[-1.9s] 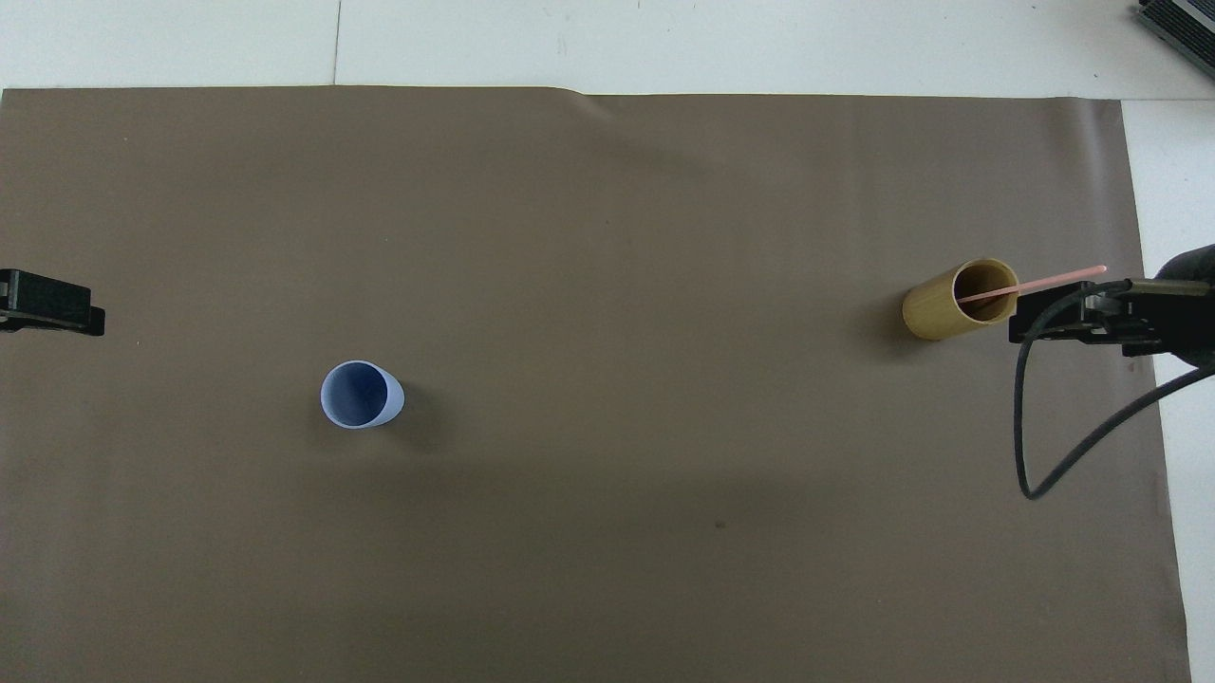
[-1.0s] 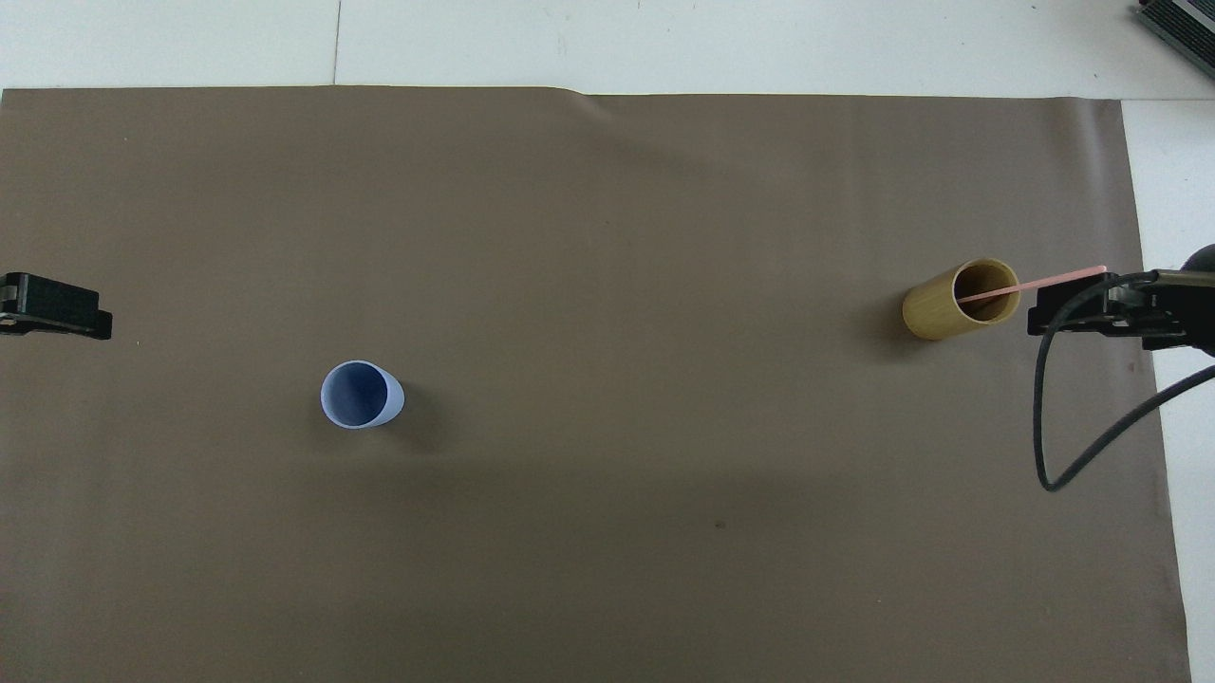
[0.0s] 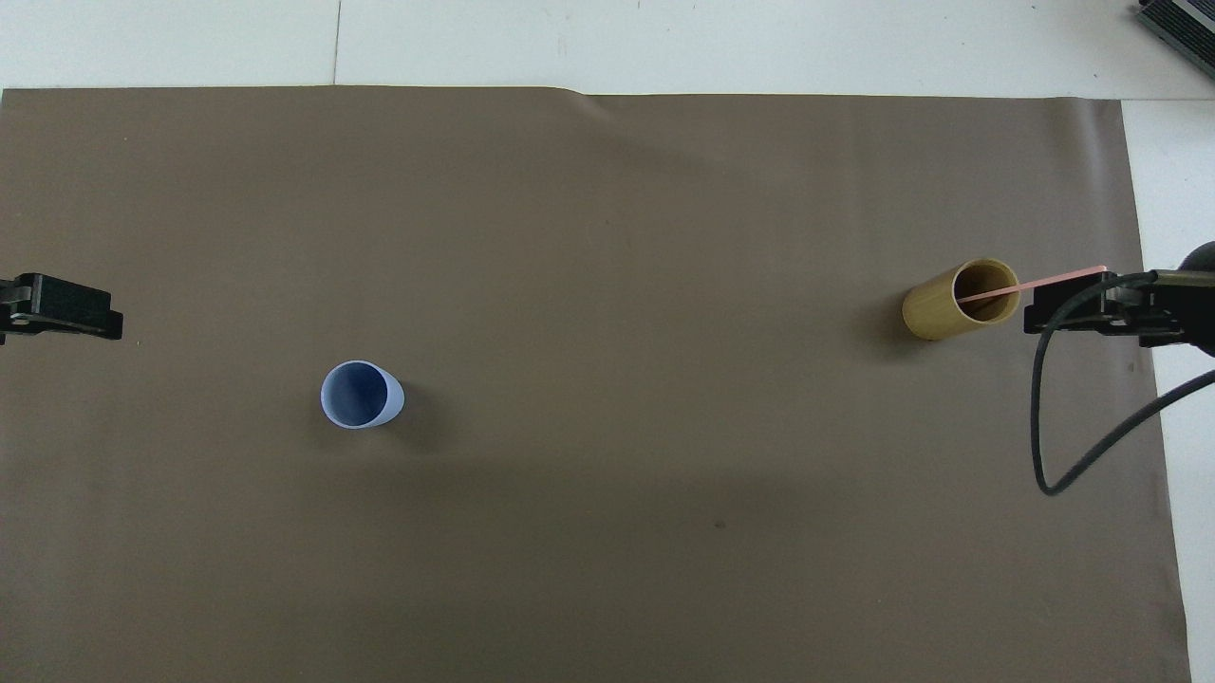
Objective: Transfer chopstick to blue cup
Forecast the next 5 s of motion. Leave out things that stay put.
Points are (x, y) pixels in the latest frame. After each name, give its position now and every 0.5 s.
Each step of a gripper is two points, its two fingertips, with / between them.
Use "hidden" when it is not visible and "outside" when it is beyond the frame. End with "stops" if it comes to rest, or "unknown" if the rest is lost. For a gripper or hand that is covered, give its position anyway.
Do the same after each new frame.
blue cup: (361, 395) (361, 395) (361, 395) (361, 395) (361, 395) (367, 400) (369, 380) (478, 366) (582, 380) (588, 388) (602, 390)
robot's left gripper: (117, 324)/(7, 329) (199, 344)/(102, 347) (281, 368)/(196, 374) (340, 407)/(263, 413) (358, 408)/(294, 412) (340, 405)/(336, 405) (342, 353)/(338, 353) (495, 347)/(490, 347) (558, 382)/(554, 381) (557, 388)/(553, 388) (573, 389)/(569, 389)
robot's right gripper: (1151, 332)/(1042, 319) (1151, 331)/(1044, 317) (1149, 330)/(1041, 317) (1146, 326)/(1038, 313) (1146, 326)/(1038, 313) (1144, 327)/(1037, 314) (1155, 320)/(1048, 305) (1202, 275)/(1098, 274) (1168, 252)/(1093, 261) (1111, 258)/(1060, 268) (1079, 277)/(1057, 281)

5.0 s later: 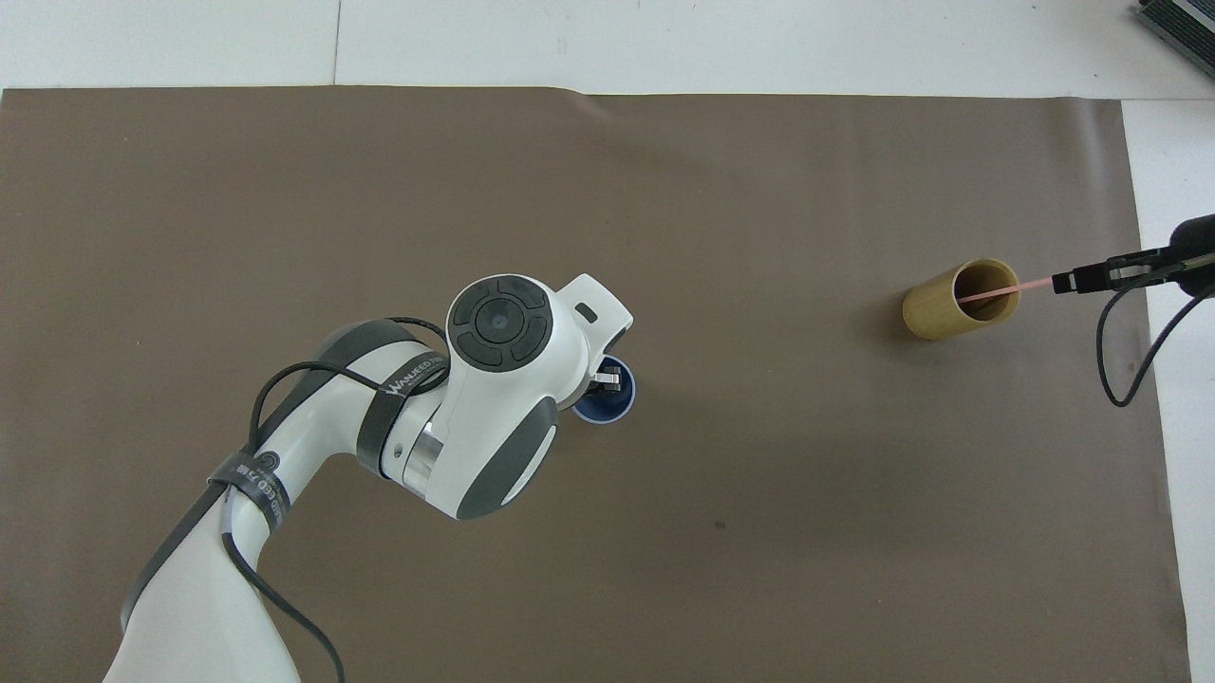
pink chopstick: (1016, 288) (1016, 286) (1018, 281) (1071, 286) (1019, 289) (827, 324) (663, 376) (610, 414) (606, 412) (608, 412) (621, 412)
robot's left gripper: (572, 388)/(568, 388) (580, 406)/(576, 406) (593, 402)/(564, 402) (522, 344)/(440, 351) (364, 325)/(276, 329) (214, 337)/(120, 331) (105, 341)/outside (85, 347)/outside stops
robot's right gripper: (1081, 278)/(1058, 282) (1066, 273)/(1053, 275) (1063, 269)/(1058, 270) (1128, 265)/(1122, 266) (1116, 284)/(1108, 286) (857, 298)/(848, 300) (686, 359)/(677, 362) (652, 396)/(644, 399) (640, 390)/(632, 393) (655, 390)/(625, 402) (680, 371)/(606, 397)

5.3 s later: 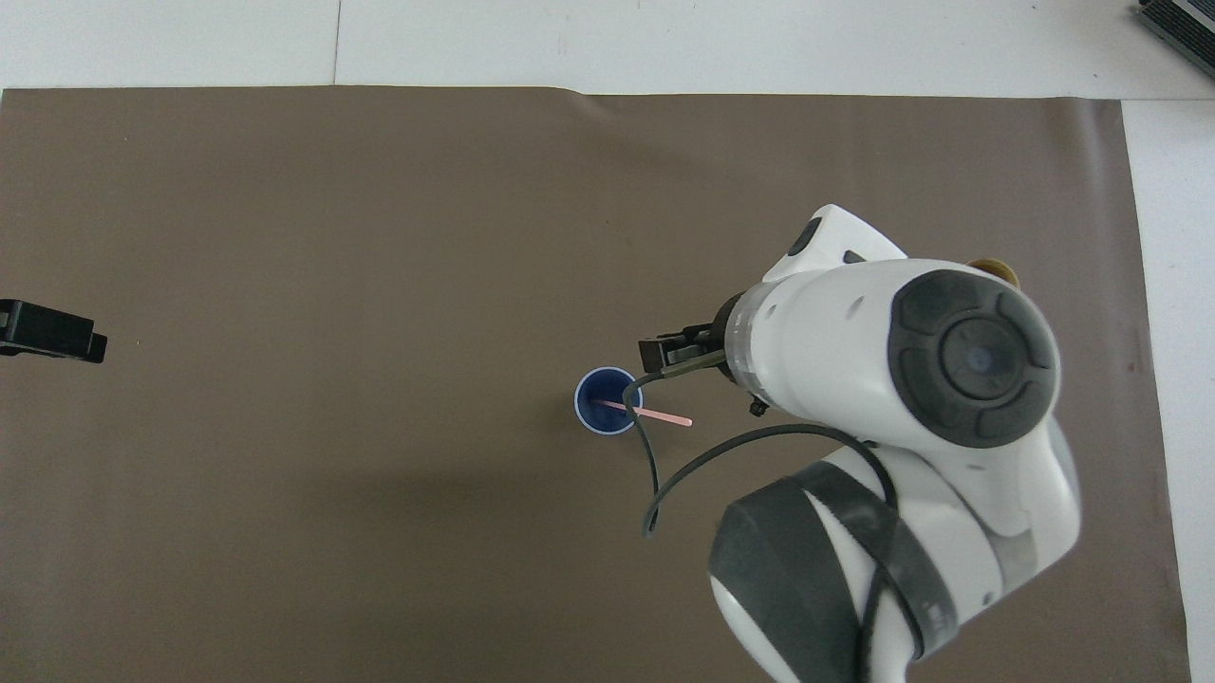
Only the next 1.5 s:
robot's right gripper: (756, 325)/(667, 346) (979, 297)/(878, 293) (1077, 298)/(978, 279) (1094, 299)/(995, 277)

